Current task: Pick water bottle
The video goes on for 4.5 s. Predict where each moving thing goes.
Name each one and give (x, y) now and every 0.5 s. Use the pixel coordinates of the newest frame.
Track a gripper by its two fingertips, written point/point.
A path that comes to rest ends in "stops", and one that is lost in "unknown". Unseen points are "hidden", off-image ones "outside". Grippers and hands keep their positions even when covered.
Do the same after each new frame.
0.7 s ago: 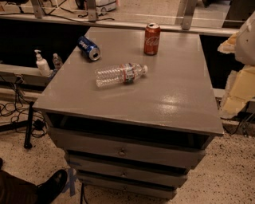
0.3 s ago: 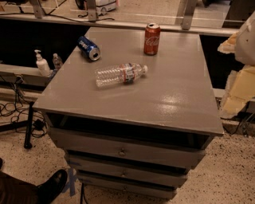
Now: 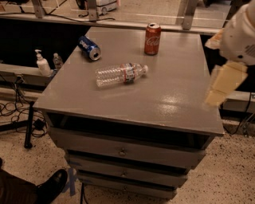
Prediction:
clear plastic water bottle: (121, 75) (121, 75) (121, 75) (121, 75) (121, 75) (121, 75) (121, 75) (122, 74) (127, 72) (131, 70)
robot gripper: (208, 107)/(207, 45) (177, 96)/(183, 40) (153, 90)/(162, 40) (134, 89)/(145, 43) (123, 90)/(134, 47) (114, 90)/(125, 51) (110, 88)/(119, 55) (113, 83)/(119, 62) (119, 78)/(123, 62) (123, 75)/(127, 59)

